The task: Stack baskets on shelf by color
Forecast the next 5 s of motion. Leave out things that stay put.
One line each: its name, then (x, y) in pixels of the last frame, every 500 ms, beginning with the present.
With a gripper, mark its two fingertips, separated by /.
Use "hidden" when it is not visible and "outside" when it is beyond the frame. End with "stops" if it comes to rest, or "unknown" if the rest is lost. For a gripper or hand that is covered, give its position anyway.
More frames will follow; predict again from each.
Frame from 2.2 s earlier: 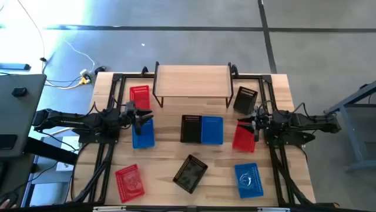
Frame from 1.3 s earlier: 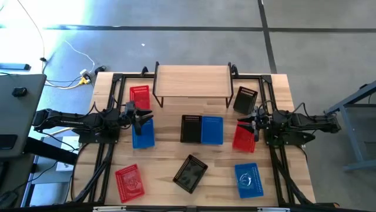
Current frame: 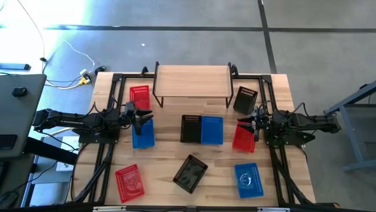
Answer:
blue plastic basket: (143, 133) (143, 133) (143, 133) (143, 133) (143, 133) (143, 133) (143, 133) (143, 133) (143, 133) (145, 137) (155, 129)
robot's left gripper: (153, 113)/(154, 116) (153, 113)/(154, 116) (152, 108)/(153, 111) (148, 106)/(148, 109) (149, 121)/(149, 125) (145, 135)/(145, 139) (145, 143)/(146, 147) (145, 144)/(147, 148) (144, 145)/(146, 149) (149, 149)/(149, 149) (159, 143)/(159, 143)

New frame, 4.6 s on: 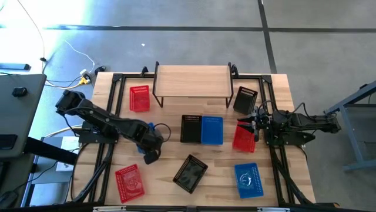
blue plastic basket: (145, 138) (158, 127) (165, 87) (167, 71) (167, 77) stops
robot's left gripper: (152, 150)/(152, 150) (161, 139)/(161, 139) (169, 103)/(169, 103) (169, 82)/(169, 82) (167, 92)/(167, 92) (166, 91)/(166, 91) (165, 91)/(165, 91) (165, 90)/(165, 92) (166, 89)/(166, 92) (167, 84)/(167, 88) (170, 78)/(171, 82)

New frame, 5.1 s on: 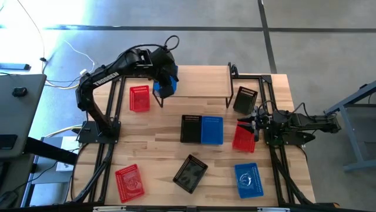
robot's left gripper: (171, 80)/(172, 85) (176, 99)/(177, 103) (179, 111)/(180, 115) (180, 117)/(181, 121) (177, 118)/(178, 122) (176, 109)/(177, 113) (175, 104)/(177, 109) (174, 100)/(176, 105) stops
robot's right gripper: (237, 125)/(237, 121) (237, 123)/(237, 120) (239, 114)/(239, 111) (244, 110)/(246, 106) (244, 114)/(246, 110) (241, 116)/(243, 113) (241, 116)/(243, 112) (240, 114)/(243, 111) (243, 115)/(245, 112) stops

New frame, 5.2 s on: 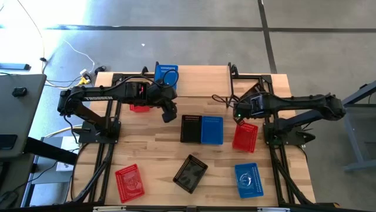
black plastic basket: (251, 98) (253, 79) (238, 65) (224, 75) (222, 76) (221, 78) (220, 79) stops
robot's left gripper: (174, 99)/(176, 104) (174, 99)/(176, 104) (171, 105)/(173, 108) (167, 114)/(169, 118) stops
robot's right gripper: (245, 109)/(245, 109) (245, 94)/(245, 94) (231, 84)/(231, 84) (222, 92)/(222, 92) (221, 96)/(221, 96) (221, 95)/(221, 95) (222, 95)/(222, 95) (221, 95)/(221, 95) (221, 97)/(221, 94) (220, 94)/(221, 91) (222, 91)/(222, 87)

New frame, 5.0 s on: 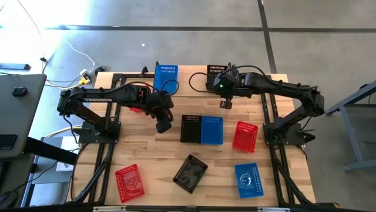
robot's left gripper: (168, 115)/(169, 119) (163, 113)/(164, 118) (146, 107)/(147, 112) (135, 114)/(136, 119) (135, 111)/(136, 118) (140, 109)/(141, 115) (143, 107)/(143, 114) (143, 107)/(143, 113) (142, 107)/(142, 113) (141, 113)/(141, 115) (139, 116)/(139, 116)
robot's right gripper: (222, 91)/(222, 87) (222, 92)/(223, 88) (220, 86)/(222, 82) (219, 85)/(222, 81) (220, 84)/(222, 80) (224, 73)/(226, 70) (227, 63)/(229, 60) stops

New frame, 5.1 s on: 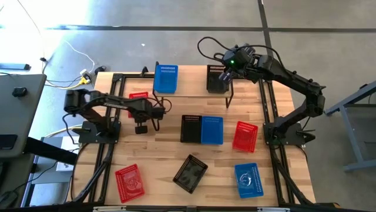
red plastic basket: (139, 105) (136, 101) (133, 86) (151, 81) (169, 75) (184, 71) (187, 73) (189, 76) stops
robot's left gripper: (139, 117)/(139, 117) (137, 113)/(137, 113) (137, 100)/(137, 100) (148, 81)/(148, 81) (171, 75)/(171, 75) (183, 88)/(183, 88) (187, 90)/(187, 90) stops
robot's right gripper: (228, 63)/(230, 59) (229, 64)/(232, 62) (229, 65)/(232, 62) (229, 66)/(232, 64) (231, 68)/(234, 65) (233, 69)/(237, 68) (233, 69)/(237, 68) (233, 70)/(237, 68) (232, 71)/(236, 69) (231, 73)/(235, 71) (231, 73)/(234, 72)

